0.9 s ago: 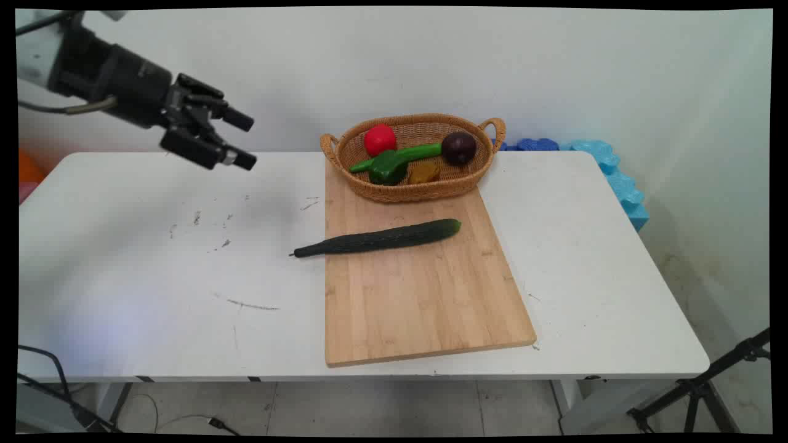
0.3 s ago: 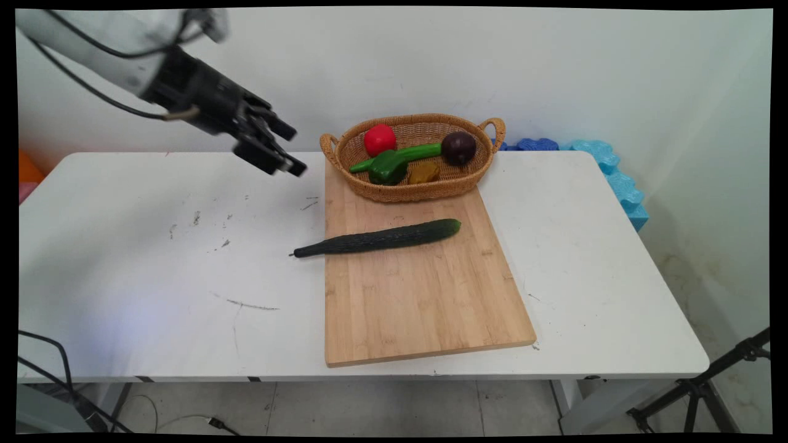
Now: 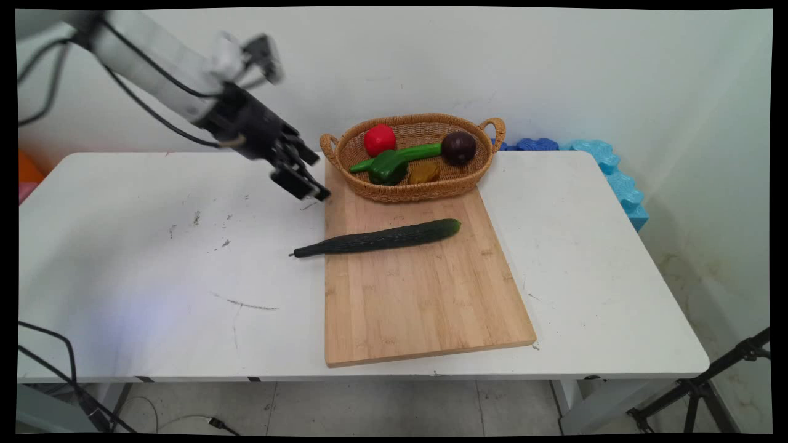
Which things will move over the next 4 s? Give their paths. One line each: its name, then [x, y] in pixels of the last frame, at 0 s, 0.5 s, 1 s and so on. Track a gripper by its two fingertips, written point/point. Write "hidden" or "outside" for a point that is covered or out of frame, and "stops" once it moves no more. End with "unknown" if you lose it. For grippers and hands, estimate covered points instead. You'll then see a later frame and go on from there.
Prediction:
dark green cucumber: [382, 239] [382, 239] [382, 239] [382, 239] [379, 240] [375, 217] [371, 193] [367, 169] [362, 145]
black robot gripper: [327, 197]/[316, 160] [358, 229]/[347, 193] [367, 245]/[361, 208] [367, 246]/[365, 223] [364, 247]/[367, 233] [358, 224]/[360, 210] [356, 200]/[357, 185] [358, 175]/[360, 159] [360, 149]/[364, 134]

